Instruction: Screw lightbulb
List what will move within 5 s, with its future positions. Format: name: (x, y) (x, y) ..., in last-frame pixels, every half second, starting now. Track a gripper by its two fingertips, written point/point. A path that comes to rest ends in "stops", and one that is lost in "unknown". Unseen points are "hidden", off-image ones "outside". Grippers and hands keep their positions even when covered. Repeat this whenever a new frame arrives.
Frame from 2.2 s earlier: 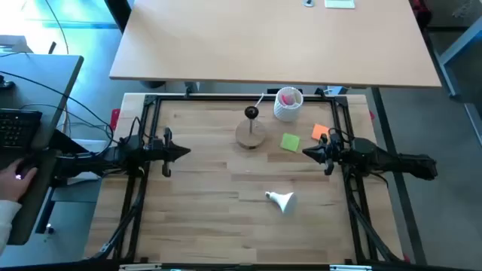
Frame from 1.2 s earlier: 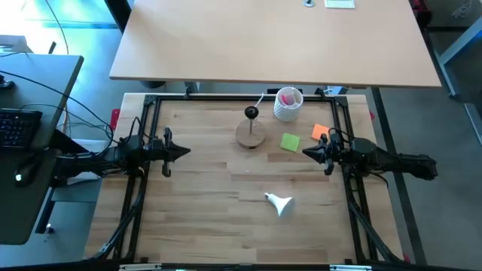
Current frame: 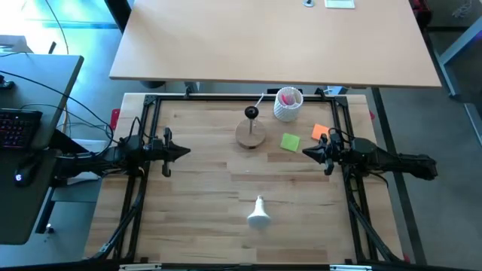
white light bulb: (259, 215) (258, 215) (263, 214) (270, 212) (274, 209) (277, 205) (282, 200) (292, 192) (299, 193) (300, 200) hidden
robot's right gripper: (302, 151)/(302, 151) (302, 151)/(302, 151) (309, 129)/(309, 129) (302, 149)/(302, 149) (262, 166)/(262, 164) (257, 216)/(258, 207) (274, 221)/(280, 212) (295, 202)/(304, 196) (292, 203)/(304, 200) (288, 204)/(303, 205) (299, 214)/(314, 214)

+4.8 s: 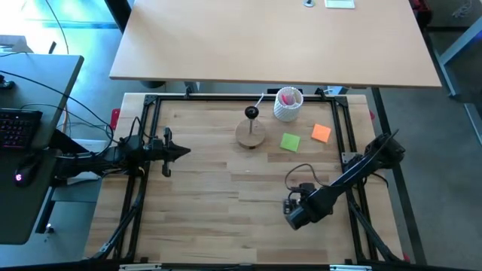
white light bulb: hidden (316, 205) (314, 185) (301, 169) (290, 158) (282, 150) (268, 153) (262, 164) (262, 169) (260, 167) (257, 163)
robot's right gripper: (295, 208)/(310, 209) (317, 222)/(333, 221) (318, 187)/(333, 183) (300, 182)/(314, 181) (289, 167)/(301, 162) (285, 158)/(291, 155) (263, 157)/(267, 154) (266, 176)/(270, 172) (265, 181)/(269, 173) (260, 179)/(266, 169) (258, 171)/(264, 163)

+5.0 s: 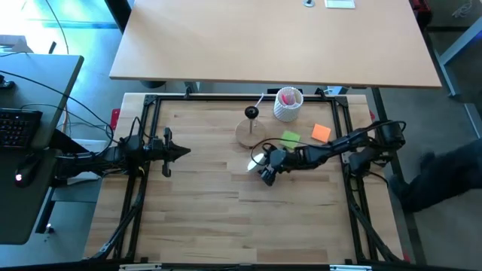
white light bulb: (257, 163) (256, 162) (255, 161) (253, 138) (251, 109) (247, 93) (245, 97) stops
robot's right gripper: (258, 171)/(264, 163) (258, 171)/(263, 163) (259, 169)/(262, 164) (246, 160)/(248, 155) (244, 115)/(248, 109) (244, 102)/(249, 97) (243, 106)/(247, 101) (243, 109)/(247, 103) (243, 110)/(248, 103) stops

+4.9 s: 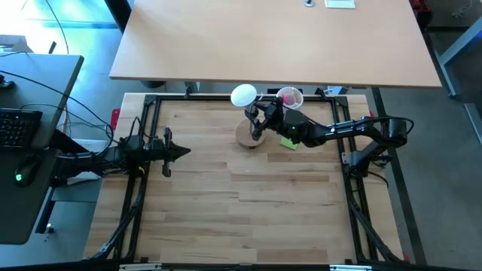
robot's right gripper: (245, 112)/(251, 104) (245, 111)/(252, 103) (258, 114)/(265, 105) (238, 97)/(245, 87) (238, 90)/(245, 80) (244, 94)/(251, 85) (252, 96)/(260, 86) (251, 100)/(258, 91) (249, 98)/(257, 88) (249, 96)/(256, 87) (251, 93)/(259, 83)

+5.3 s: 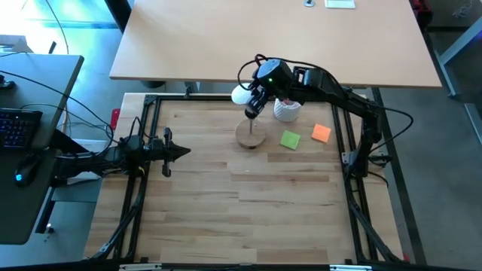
robot's left gripper: (190, 151)/(190, 151) (190, 151)/(190, 151) (190, 151)/(190, 151) (190, 149)/(190, 149) (178, 141)/(178, 141) (198, 137)/(198, 137) (224, 130)/(224, 134) (251, 118)/(252, 127) (253, 113)/(254, 119) (253, 113)/(254, 119) (253, 110)/(255, 122)

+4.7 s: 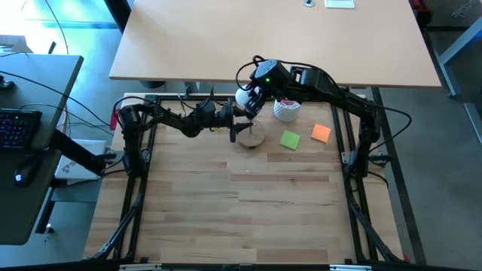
white light bulb: (247, 97) (247, 97) (247, 97) (247, 97) (247, 97) (248, 97) (251, 98) (252, 99) (252, 99) (251, 103) (251, 106)
robot's left gripper: (253, 114)/(254, 123) (257, 113)/(258, 124) (257, 117)/(258, 122) (256, 115)/(256, 124) (257, 113)/(257, 119) (258, 115)/(258, 121) (258, 116)/(258, 121) (258, 116)/(258, 122) (257, 119)/(257, 124) (257, 125)/(255, 131) (256, 129)/(254, 135)
robot's right gripper: (249, 95)/(257, 87) (249, 95)/(257, 87) (249, 95)/(256, 86) (249, 95)/(256, 86) (249, 95)/(257, 86) (247, 93)/(254, 84) (254, 84)/(263, 75) (274, 122)/(282, 112) (266, 132)/(270, 123) (264, 115)/(264, 105) (255, 119)/(250, 111)

